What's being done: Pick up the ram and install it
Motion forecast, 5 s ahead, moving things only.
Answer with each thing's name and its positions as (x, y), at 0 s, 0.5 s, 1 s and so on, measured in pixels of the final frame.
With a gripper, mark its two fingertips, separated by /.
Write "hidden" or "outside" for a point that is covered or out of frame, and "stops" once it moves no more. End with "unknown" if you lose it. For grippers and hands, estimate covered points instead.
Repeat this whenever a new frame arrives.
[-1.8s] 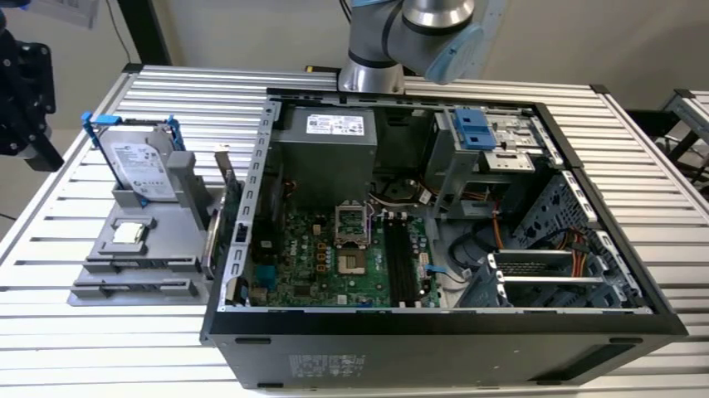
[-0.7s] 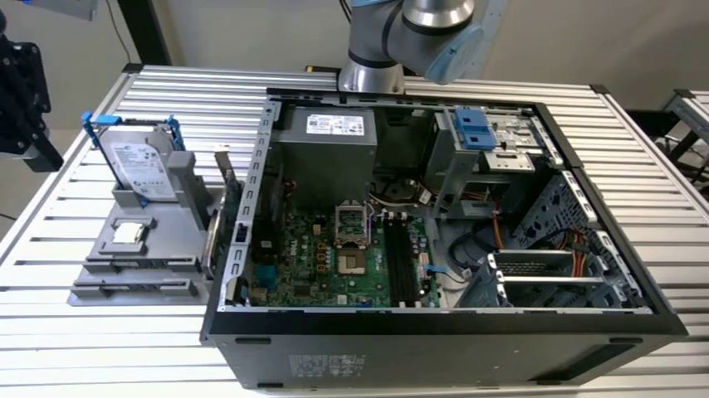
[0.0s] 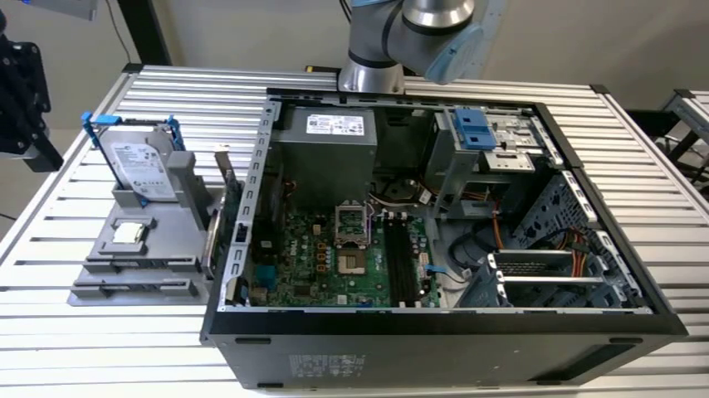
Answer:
gripper: (58, 133)/(30, 186) (59, 125)/(25, 191) (59, 125)/(25, 191) (62, 127)/(25, 193) (68, 133)/(28, 199) (72, 139)/(33, 205) (74, 143)/(37, 209) (79, 148)/(43, 213) (84, 154)/(49, 219) (88, 159)/(54, 224) (90, 164)/(57, 229)

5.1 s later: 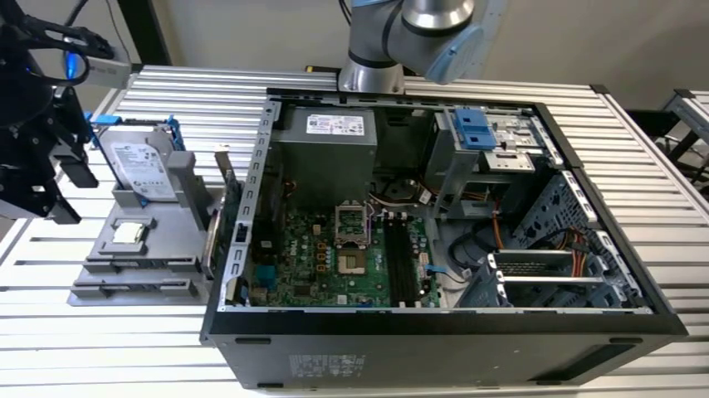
gripper: (90, 166)/(57, 230) (91, 172)/(58, 237) (94, 177)/(62, 243) (97, 182)/(65, 247) (100, 186)/(69, 251) (103, 191)/(73, 255) (106, 195)/(76, 259) (108, 198)/(79, 262) (110, 201)/(82, 265) (112, 205)/(85, 268) (113, 211)/(85, 275)

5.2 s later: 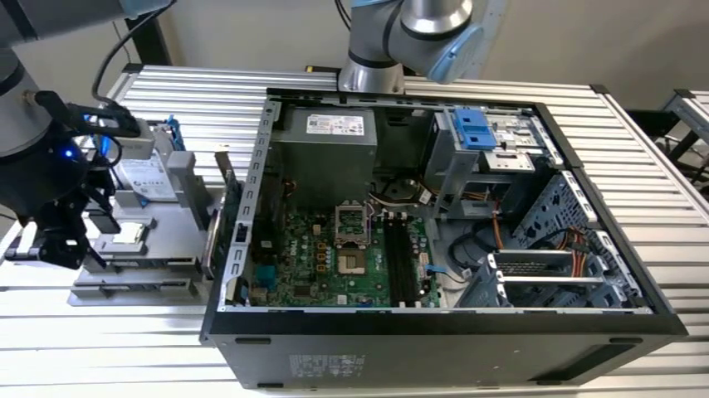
gripper: (113, 213)/(86, 278) (115, 219)/(87, 283) (118, 223)/(90, 287) (121, 227)/(94, 291) (123, 232)/(97, 295) (127, 237)/(101, 299) (129, 241)/(104, 303) (131, 243)/(106, 306) (132, 246)/(107, 307) stops

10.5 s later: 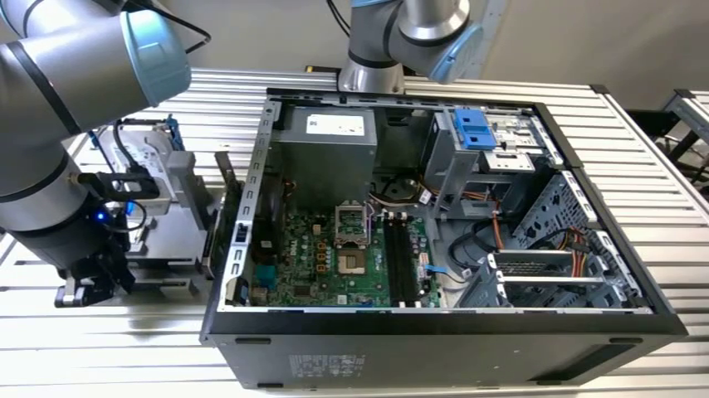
RAM stick: (132, 286) (132, 286) (132, 285) (132, 285) (132, 284) (129, 282) (127, 279) (125, 276) (123, 274) stops
gripper: (130, 253)/(109, 315) (124, 287)/(124, 287) (124, 287)/(124, 287) (124, 287)/(124, 287) (123, 286)/(123, 286) (121, 283)/(121, 283) (119, 281)/(119, 281) (117, 278)/(117, 278) (115, 276)/(115, 276) (112, 273)/(112, 273) (110, 271)/(110, 271)

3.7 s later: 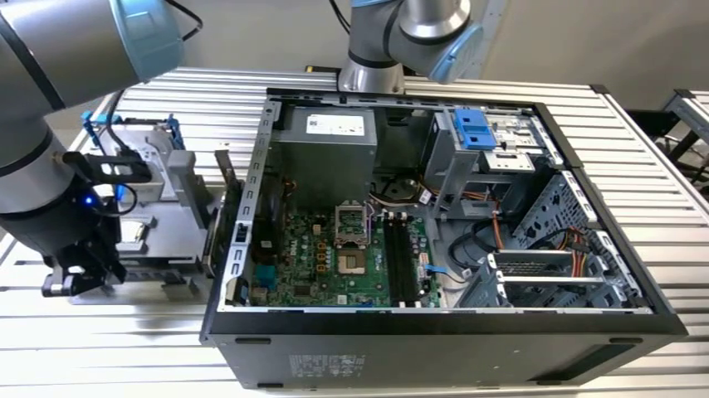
RAM stick: (124, 275) (123, 273) (121, 271) (120, 269) (118, 266) (116, 264) (114, 260) (113, 258) (111, 255) (109, 253) (107, 249)
gripper: (116, 277)/(116, 277) (114, 275)/(114, 275) (112, 272)/(112, 272) (109, 270)/(109, 270) (107, 267)/(107, 267) (105, 264)/(105, 264) (103, 262)/(103, 262) (100, 259)/(100, 259) (98, 256)/(98, 256) (96, 254)/(96, 254) (93, 251)/(93, 251)

